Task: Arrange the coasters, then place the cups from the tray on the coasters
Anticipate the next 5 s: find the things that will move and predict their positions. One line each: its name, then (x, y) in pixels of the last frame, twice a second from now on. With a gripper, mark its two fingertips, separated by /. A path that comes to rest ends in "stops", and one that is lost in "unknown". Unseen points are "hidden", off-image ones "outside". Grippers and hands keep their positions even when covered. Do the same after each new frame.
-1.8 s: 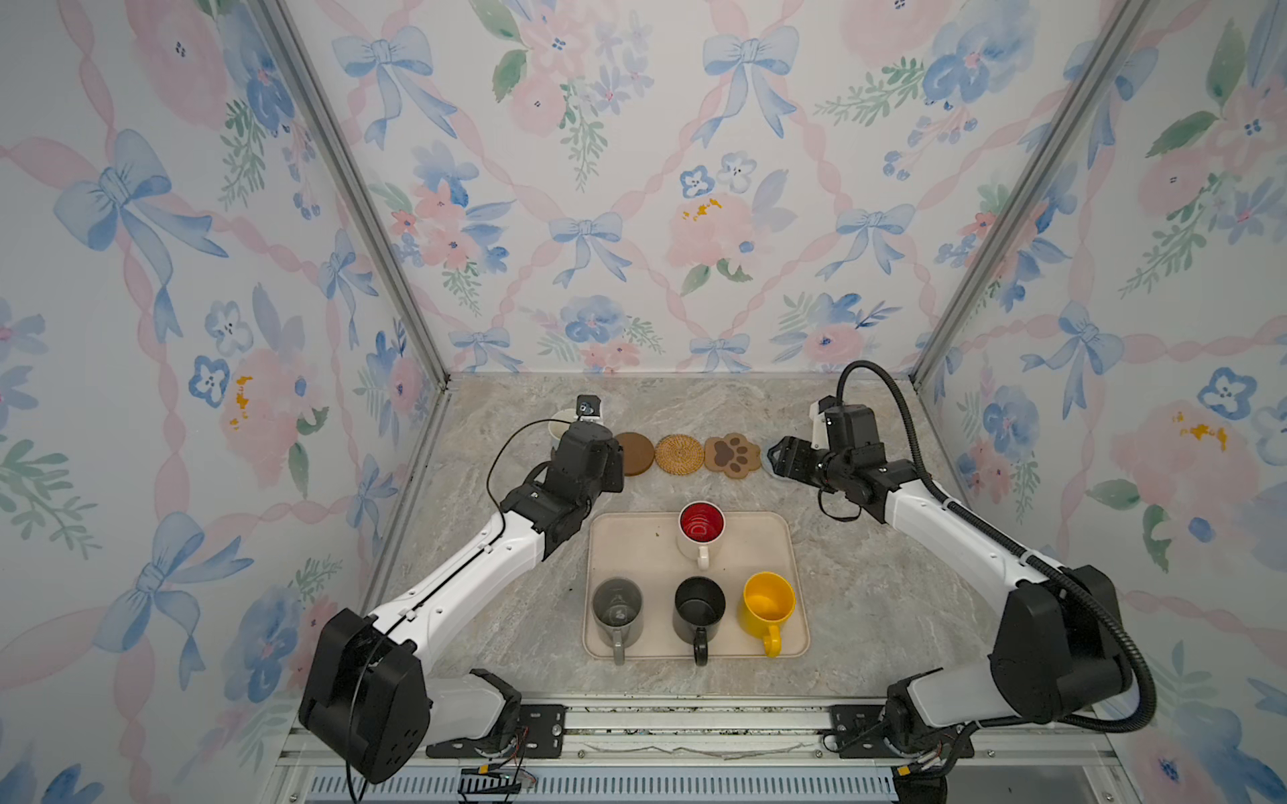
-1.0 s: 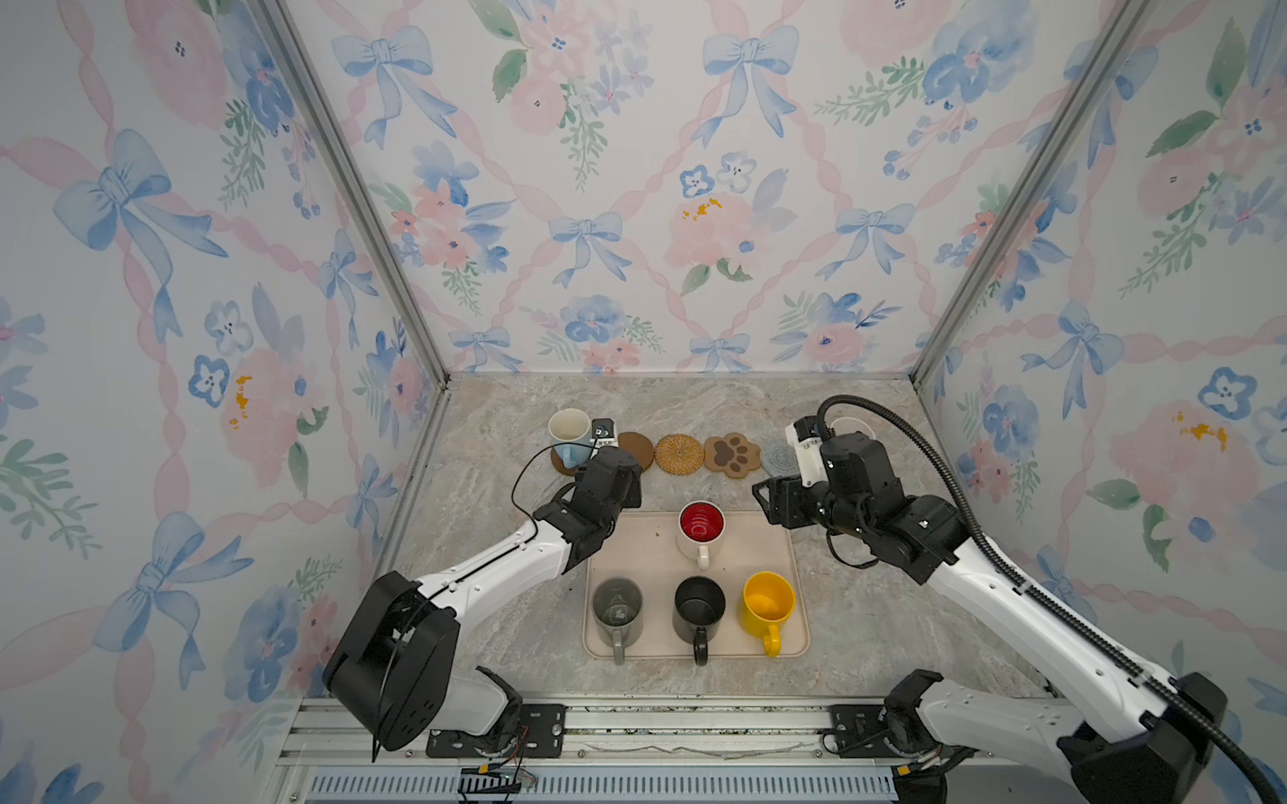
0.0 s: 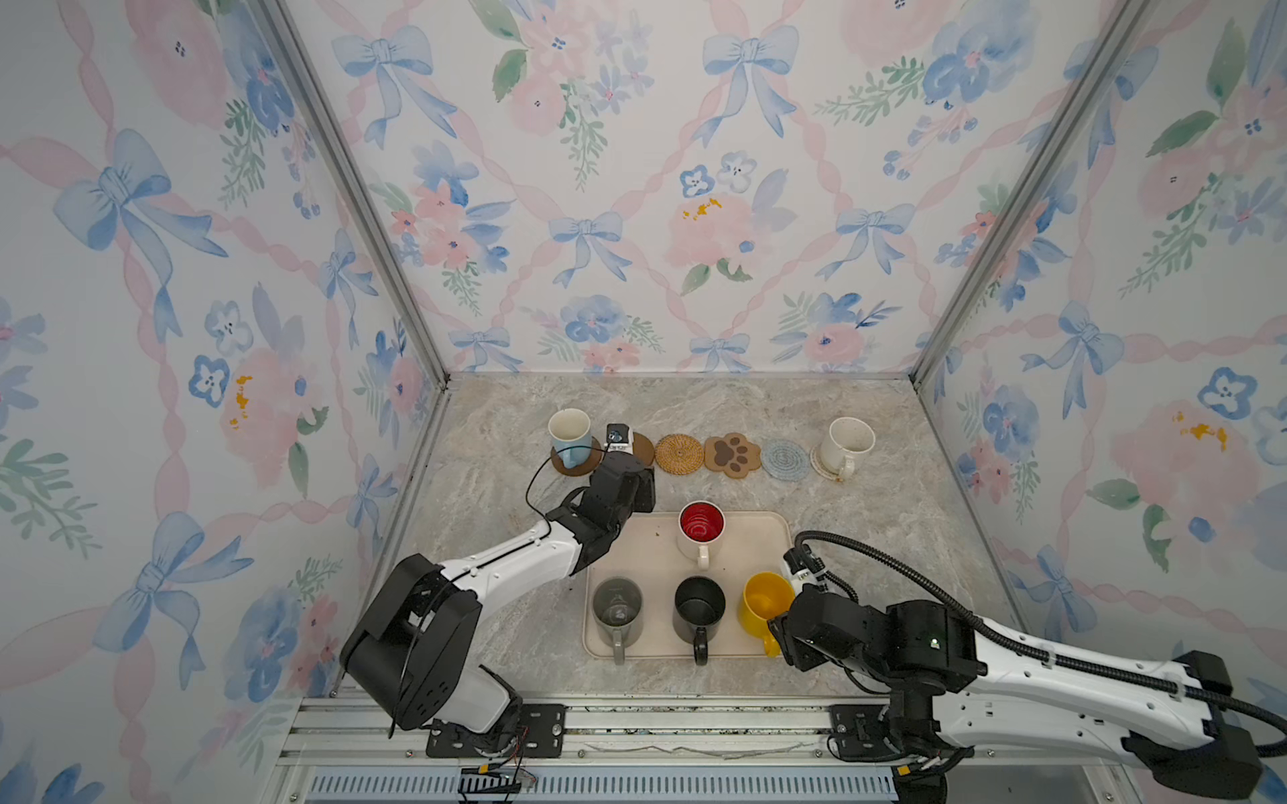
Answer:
yellow mug: (768, 607) (768, 607) (768, 607) (766, 606) (766, 600) (776, 584) (786, 555) (795, 510) (795, 478) (796, 446) (794, 446)
robot's right gripper: (769, 625)/(800, 613) (759, 636)/(790, 625) (756, 649)/(785, 640) (760, 639)/(779, 636) (766, 637)/(774, 635) (782, 625)/(790, 623) (794, 584)/(802, 583) (798, 535)/(806, 534) (798, 495)/(805, 495) (795, 468)/(802, 468) (793, 466)/(800, 467)

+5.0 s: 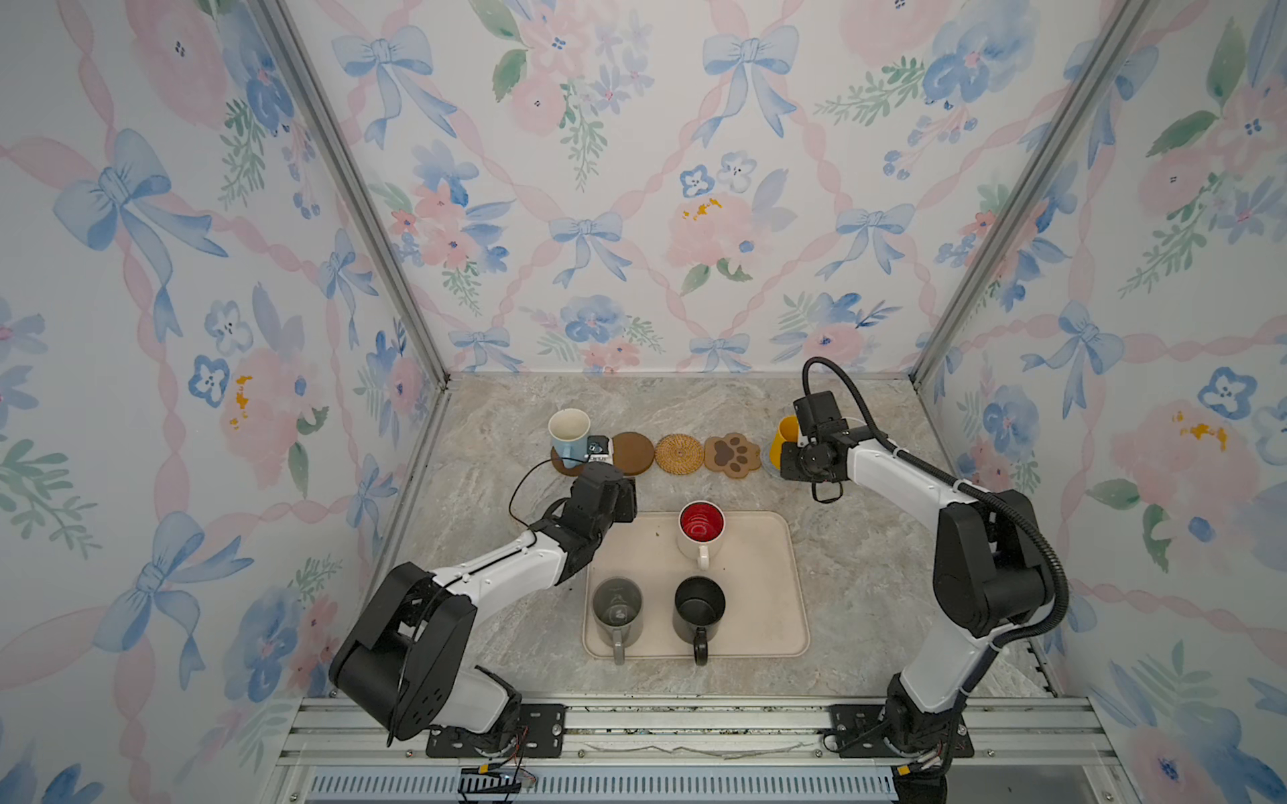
robot's left gripper: (602, 482)/(632, 482) (601, 482)/(631, 482) (600, 481)/(630, 481) (599, 481)/(629, 481) (597, 483)/(627, 483) (594, 485)/(625, 484) (595, 485)/(625, 485) (614, 484)/(643, 485) (620, 502)/(649, 507) (621, 563)/(647, 566) (611, 598)/(634, 600)
robot's right gripper: (793, 466)/(800, 467) (793, 466)/(799, 466) (792, 466)/(799, 466) (791, 466)/(798, 467) (791, 466)/(797, 467) (786, 467)/(802, 468) (793, 442)/(824, 448) (763, 427)/(798, 436) (741, 437)/(775, 444) (735, 441)/(768, 448) (733, 441)/(766, 449)

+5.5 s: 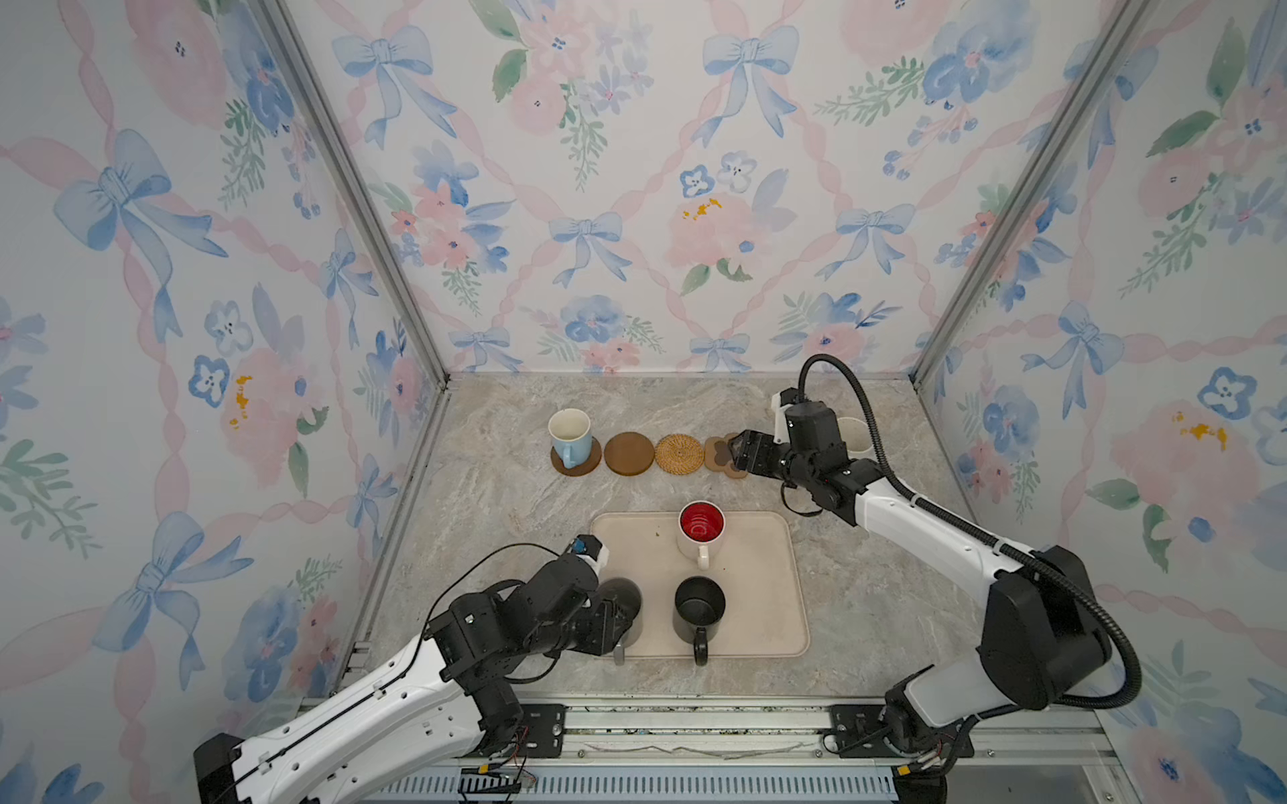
gray mug: (617, 613) (617, 613) (617, 613) (617, 613) (617, 605) (613, 595) (611, 591) (610, 588) (617, 573) (630, 550) (640, 521)
robot's left gripper: (607, 621)/(629, 624) (609, 628)/(630, 631) (606, 633)/(626, 636) (603, 644)/(625, 646) (604, 636)/(627, 636) (595, 626)/(618, 625) (597, 623)/(614, 623) (606, 621)/(608, 621) (607, 618)/(610, 618) (619, 591)/(622, 591) (622, 548)/(625, 548)

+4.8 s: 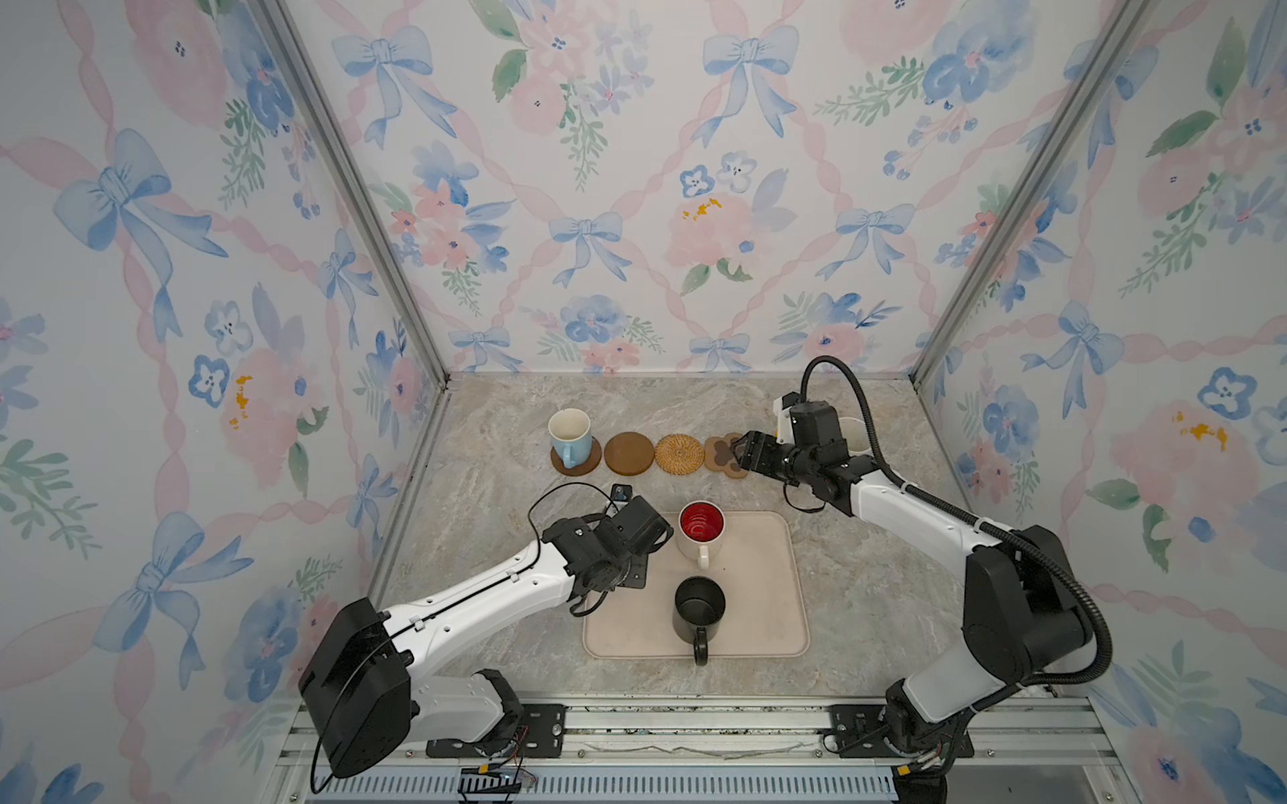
gray mug: (637, 537) (636, 490) (633, 451) (633, 438) stops
robot's left gripper: (621, 562)/(624, 563) (618, 523)/(621, 523) (627, 476)/(629, 477) (628, 462)/(630, 462) (629, 460)/(632, 460) (629, 460)/(632, 461) (625, 460)/(628, 460) (625, 460)/(628, 460) (625, 460)/(628, 460) (624, 453)/(633, 453) (619, 447)/(630, 447)

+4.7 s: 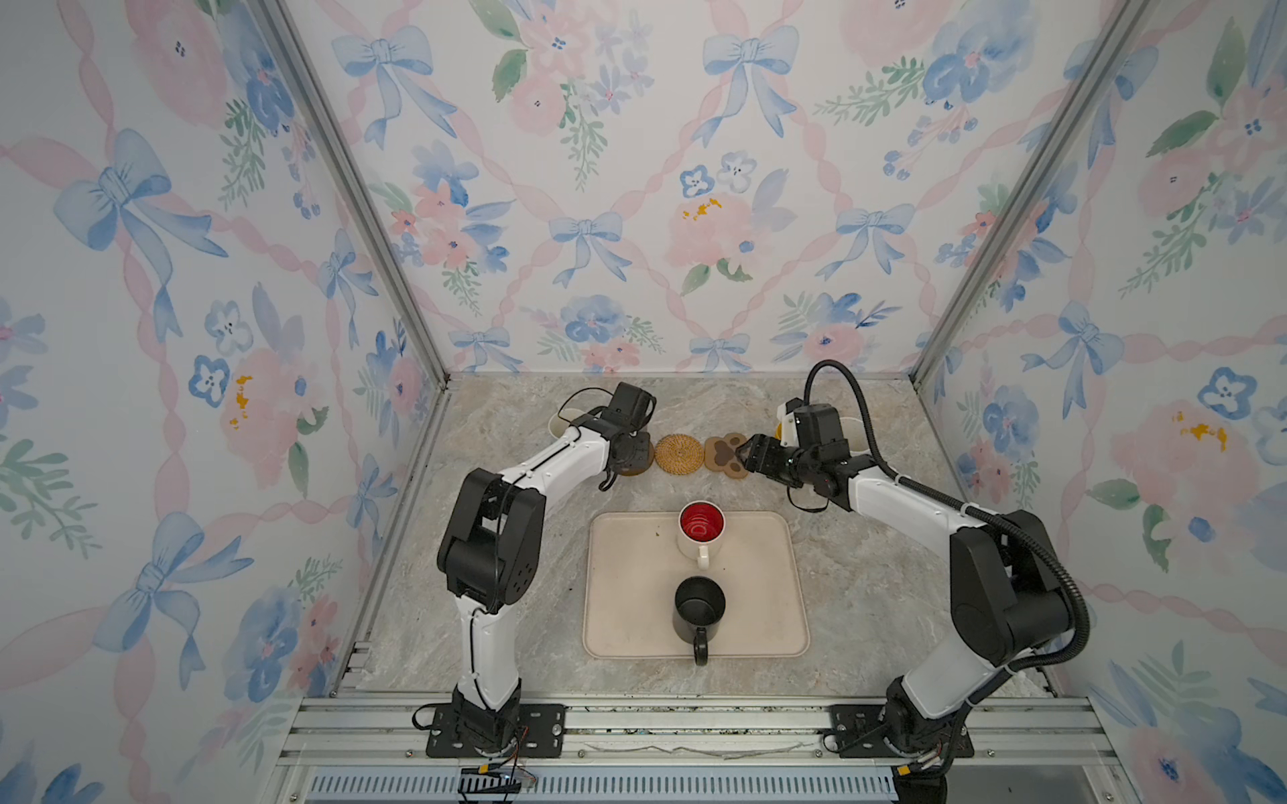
robot's left gripper: (623, 453)/(634, 453) (613, 443)/(624, 443) (597, 453)/(609, 452) (595, 483)/(610, 481) (607, 476)/(633, 475) (600, 487)/(632, 488) (601, 485)/(634, 487) (600, 487)/(634, 488) (593, 489)/(630, 490) stops
robot's right gripper: (737, 451)/(764, 462) (737, 451)/(764, 462) (729, 456)/(756, 465) (728, 454)/(761, 459) (715, 456)/(751, 458) (707, 476)/(746, 470) (702, 570)/(739, 543) (707, 629)/(741, 599) (696, 648)/(729, 622) (692, 650)/(723, 633) (699, 640)/(722, 631)

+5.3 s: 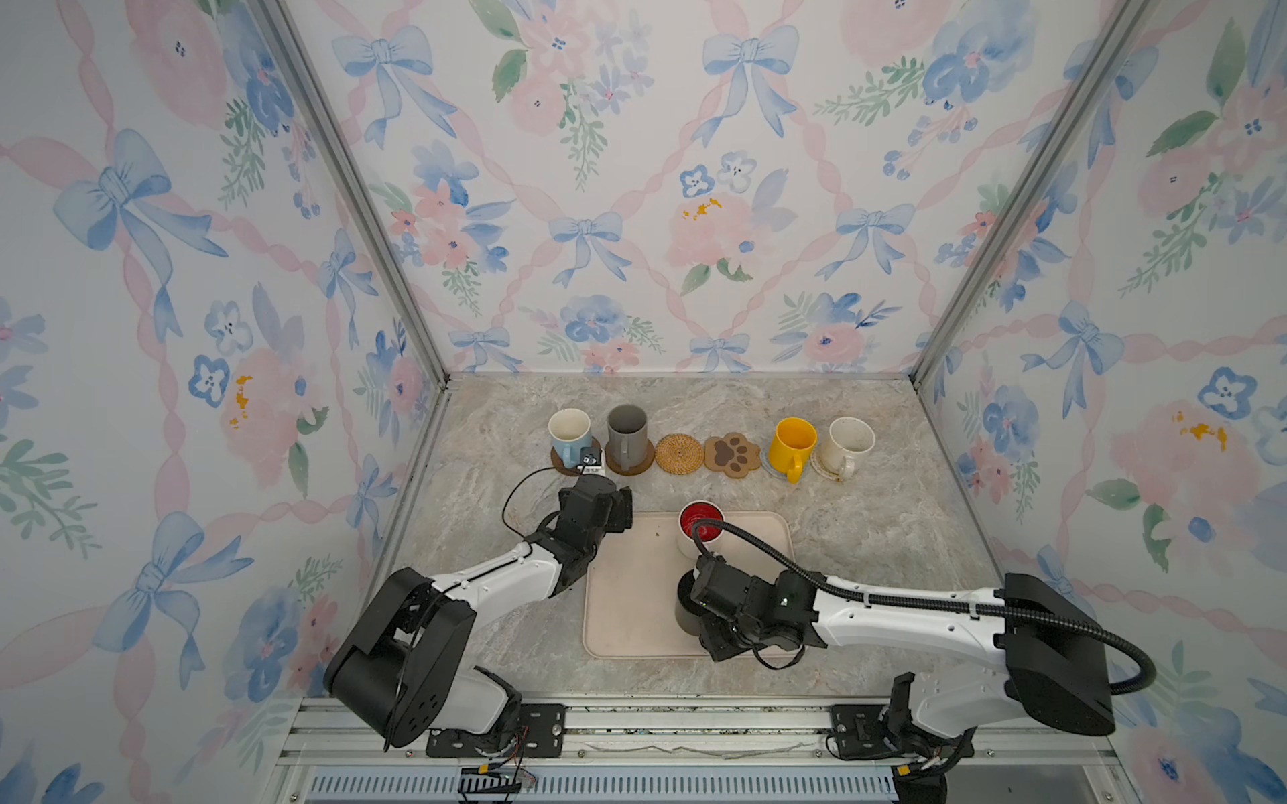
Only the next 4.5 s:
black mug: (702, 605) (708, 602) (714, 603) (740, 583) (766, 563) (779, 522) (772, 476) (758, 452) (744, 438) (742, 440)
robot's right gripper: (702, 641)/(720, 634) (711, 636)/(718, 633) (722, 640)/(729, 636) (751, 632)/(759, 629) (779, 608)/(787, 605) (789, 553)/(798, 551) (772, 508)/(780, 507) (755, 464)/(763, 463) (743, 458)/(749, 457) (740, 461)/(747, 460)

